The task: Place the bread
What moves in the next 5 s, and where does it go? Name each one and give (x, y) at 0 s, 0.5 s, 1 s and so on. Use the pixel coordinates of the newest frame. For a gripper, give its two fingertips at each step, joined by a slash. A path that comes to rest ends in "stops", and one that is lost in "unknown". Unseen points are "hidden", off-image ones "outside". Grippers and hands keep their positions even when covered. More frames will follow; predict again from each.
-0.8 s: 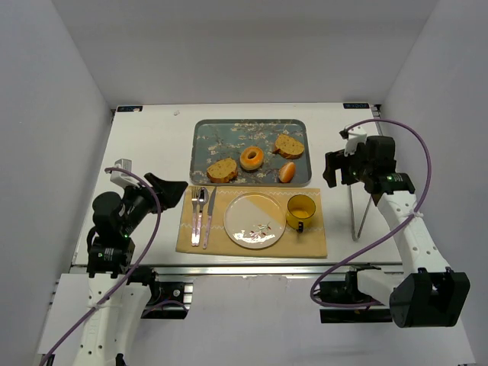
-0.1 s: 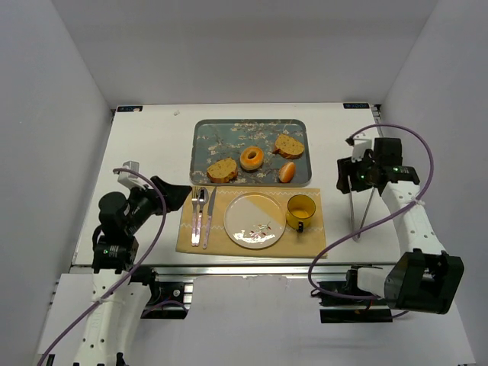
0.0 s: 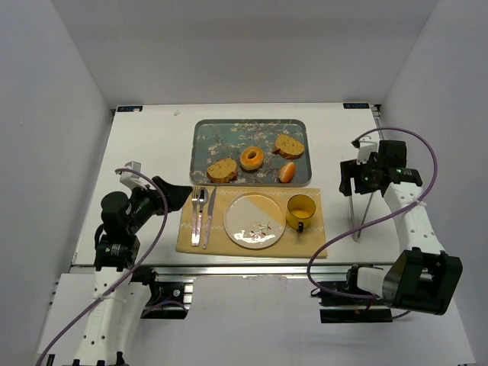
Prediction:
metal tongs: (360, 203) (360, 203) (359, 203) (358, 202) (356, 201) (354, 198) (348, 186) (328, 160) (307, 163) (290, 164) (286, 162)
robot's left gripper: (174, 190)/(190, 187) (183, 184)/(198, 180) (189, 180)/(202, 175) (189, 177)/(202, 173) (184, 173)/(198, 170) (178, 172)/(193, 171) (176, 174)/(191, 173) (176, 177)/(190, 175) (172, 181)/(187, 180) stops
robot's right gripper: (340, 189)/(360, 185) (346, 211)/(369, 207) (351, 217)/(373, 214) (350, 214)/(370, 214) (348, 211)/(364, 211) (349, 208)/(363, 208) (346, 205)/(349, 205) (328, 171)/(333, 169) (301, 169)/(307, 165) (291, 171)/(298, 169) (285, 165)/(292, 164)

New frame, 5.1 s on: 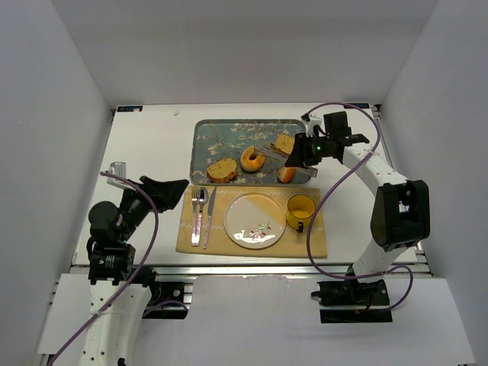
orange bagel: (252, 159) (251, 158) (251, 158) (251, 158) (252, 155) (251, 196) (249, 218) (248, 227) stops
metal tongs: (286, 162) (293, 162) (288, 164) (284, 164) (289, 159) (293, 192) (290, 209) (287, 212) (290, 204) (318, 165) (344, 170)
robot's right gripper: (286, 164)/(293, 164) (291, 166)/(298, 167) (288, 167)/(295, 169) (285, 168)/(289, 169) (290, 163)/(292, 164) (297, 197)/(299, 196) (294, 221)/(295, 219) (290, 218)/(293, 214) (290, 213)/(294, 208) (305, 168)/(307, 167) (351, 186)/(354, 186)

